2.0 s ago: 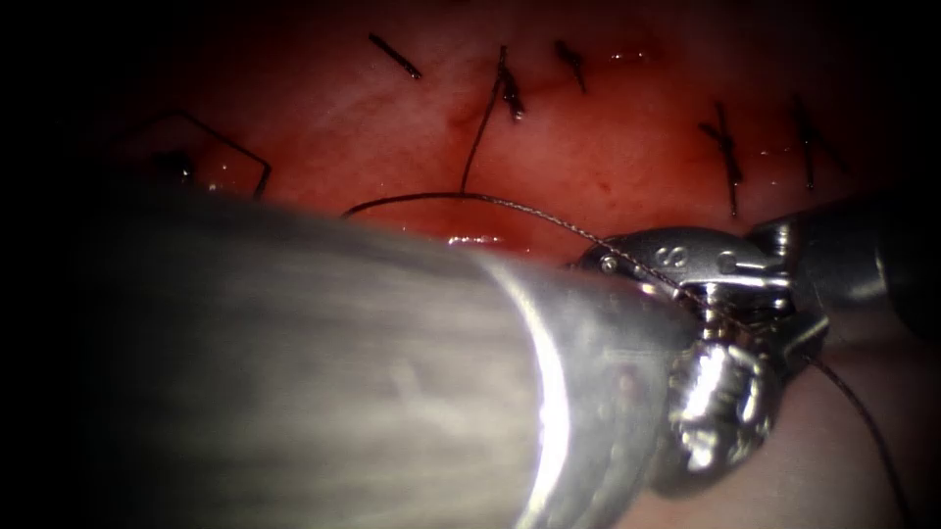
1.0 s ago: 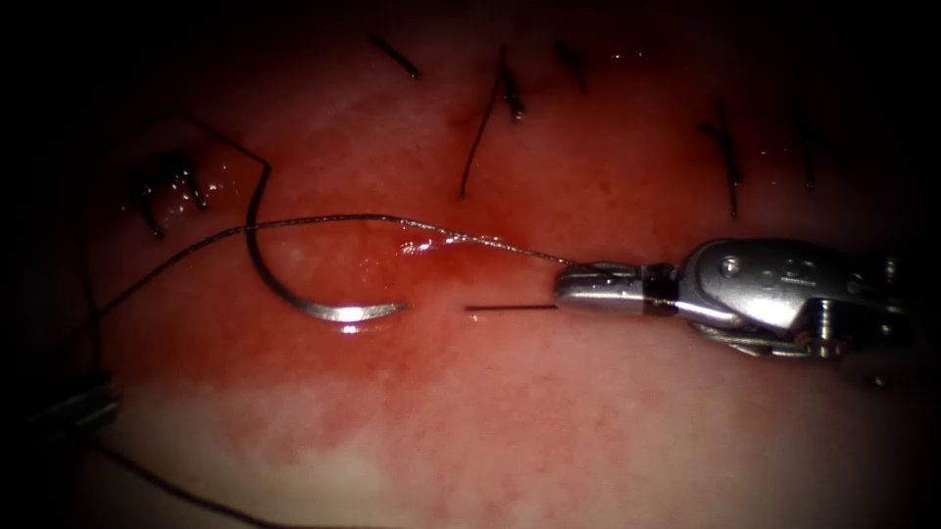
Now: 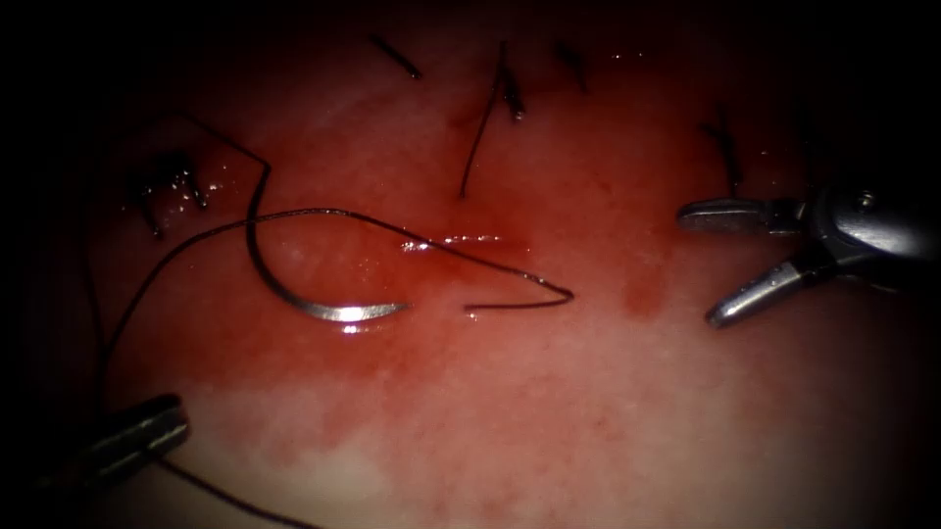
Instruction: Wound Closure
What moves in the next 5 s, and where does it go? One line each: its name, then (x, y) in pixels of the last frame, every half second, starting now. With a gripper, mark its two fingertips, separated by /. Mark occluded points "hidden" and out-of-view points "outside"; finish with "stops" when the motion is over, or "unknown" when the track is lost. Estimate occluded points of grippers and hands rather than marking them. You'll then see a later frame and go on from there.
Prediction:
black suture thread: (294, 262) (299, 258) (315, 262) (332, 264) (347, 264) (342, 264) (338, 260) (351, 253) (360, 252) (360, 255) (357, 258)
left gripper: (179, 404)/(187, 431) (228, 362)/(235, 392) (284, 329)/(291, 359) (374, 342)/(379, 369) (483, 380)/(485, 405) (564, 425)/(564, 450) (531, 422)/(531, 448) (467, 357)/(468, 381) (464, 327)/(465, 351) (504, 343)/(505, 367) (538, 374)/(538, 400)
right gripper: (679, 216)/(707, 320) (527, 189)/(533, 229) (402, 201)/(400, 217) (338, 193)/(336, 210) (303, 154)/(301, 170) (268, 107)/(264, 123) (288, 96)/(284, 111) (314, 92)/(312, 108) (283, 78)/(276, 114) (217, 59)/(202, 125) (166, 50)/(153, 141)

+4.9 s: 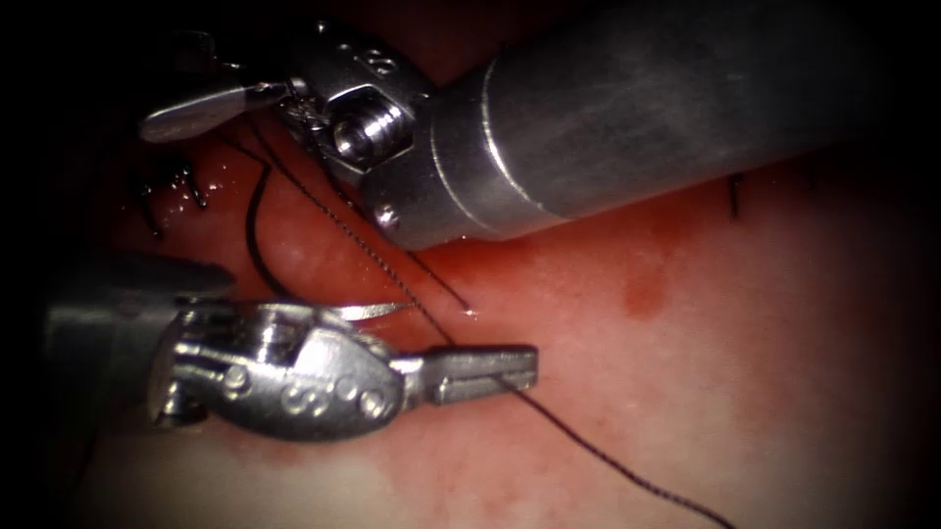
black suture thread: (360, 257) (353, 264) (375, 275) (348, 285) (360, 277) (368, 268) (376, 273) (413, 281) (417, 278) (388, 271) (360, 264)
left gripper: (537, 356)/(537, 381) (548, 446)/(548, 471) (536, 436)/(534, 459) (402, 131)/(399, 171) (395, 78)/(396, 106) (390, 83)/(393, 104) (401, 186)/(403, 209) (464, 226)/(466, 250) (474, 180)/(476, 203) (428, 108)/(431, 129) (382, 37)/(387, 56)
right gripper: (165, 44)/(143, 134) (195, 83)/(207, 178) (310, 158)/(311, 251) (361, 239)/(380, 338) (358, 272)/(399, 369) (358, 242)/(409, 340) (388, 136)/(410, 225) (453, 108)/(433, 180) (477, 133)/(445, 187) (463, 166)/(442, 199) (448, 198)/(440, 212)

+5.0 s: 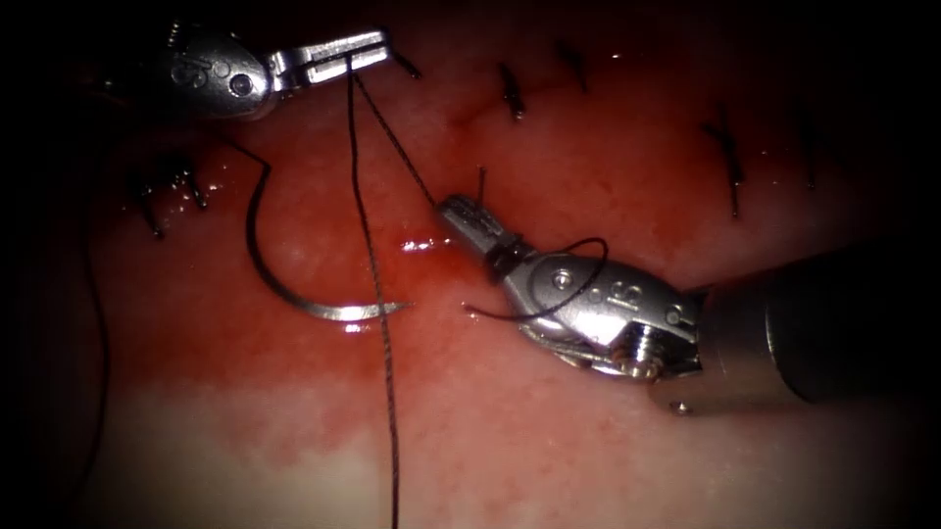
black suture thread: (360, 264) (360, 250) (324, 242) (302, 237) (290, 235) (287, 235) (297, 235) (313, 235) stops
right gripper: (448, 198)/(440, 212) (447, 245)/(437, 257) (445, 273)/(435, 285) (461, 295)/(451, 307) (460, 315)/(450, 327) (453, 332)/(444, 343) (447, 334)/(437, 346) (437, 328)/(428, 341) stops

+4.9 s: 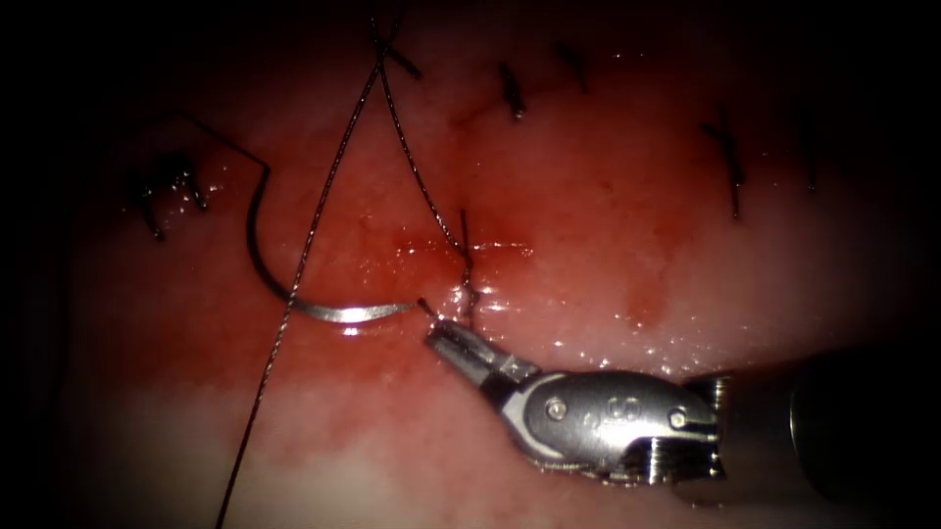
black suture thread: (309, 235) (310, 235) (264, 235) (258, 235) (262, 235) (272, 237) (298, 242) (309, 241) stops
left gripper: outside outside outside outside outside outside outside outside outside (304, 77)/(299, 98) (299, 135)/(294, 157)
right gripper: (438, 323)/(428, 338) (437, 324)/(426, 339) (437, 319)/(427, 334) (448, 304)/(437, 318) (436, 308)/(426, 322) (432, 309)/(410, 344) (447, 308)/(396, 397) (450, 303)/(411, 385) (436, 284)/(419, 323) (406, 244)/(402, 260) (359, 183)/(355, 198)

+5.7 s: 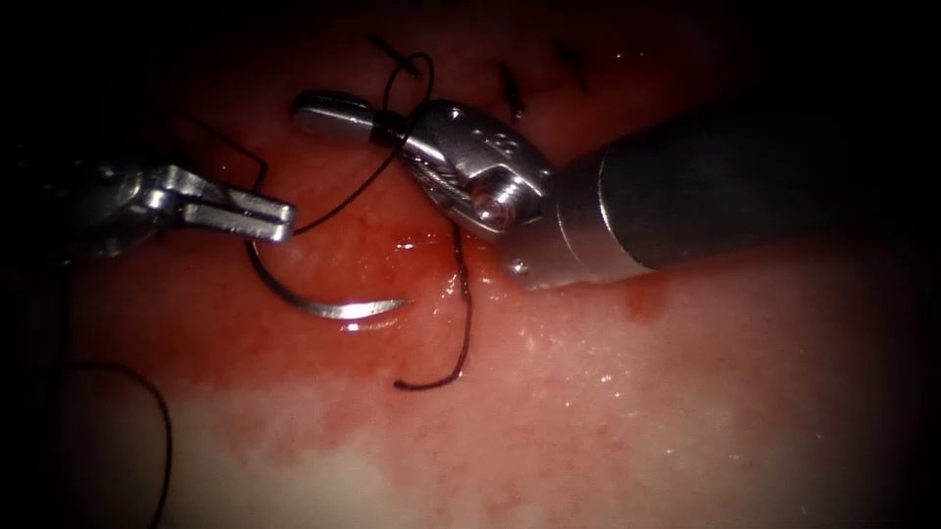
black suture thread: (316, 250) (316, 243) (316, 236) (311, 245) (309, 250) (309, 250) (315, 262) (333, 302) (350, 334) (363, 342) (364, 342)
left gripper: (293, 213)/(287, 235) (308, 170)/(302, 190) (323, 126)/(318, 145) (333, 129)/(328, 147) (333, 139)/(330, 156) (330, 149)/(327, 168) (331, 205)/(325, 226) (272, 395)/(265, 404) (228, 527)/(221, 527) outside outside
right gripper: (297, 100)/(293, 115) (308, 165)/(309, 182) (318, 231)/(325, 250) (333, 326)/(389, 376) (357, 370)/(430, 430) (376, 392)/(401, 413) (393, 344)/(406, 356) (426, 271)/(436, 284) (448, 216)/(458, 229) (449, 191)/(458, 203) (447, 171)/(456, 183)

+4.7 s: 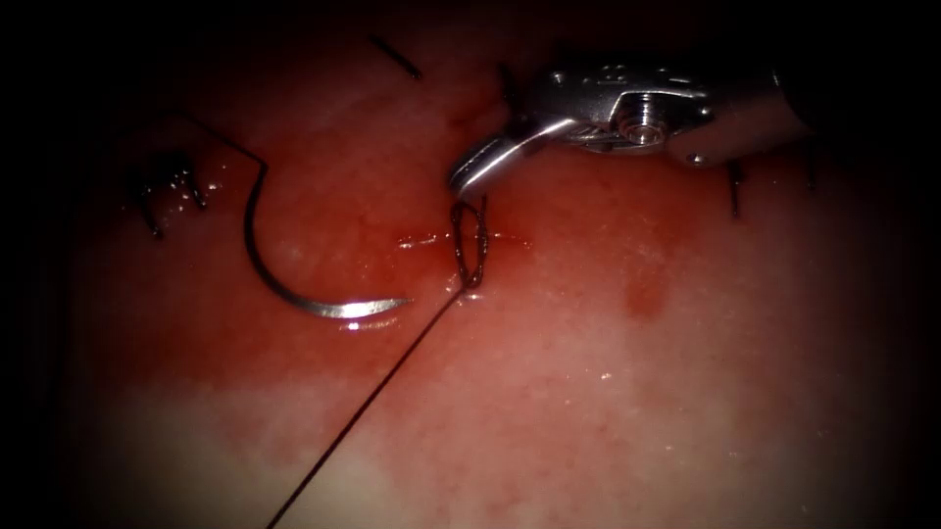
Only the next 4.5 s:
right gripper: (450, 181)/(459, 193) (445, 165)/(454, 177) (442, 171)/(450, 183) (441, 178)/(451, 190) (440, 181)/(451, 194) (440, 184)/(450, 197) (443, 185)/(453, 198) (446, 186)/(455, 198) (443, 177)/(451, 191) (434, 153)/(443, 166)

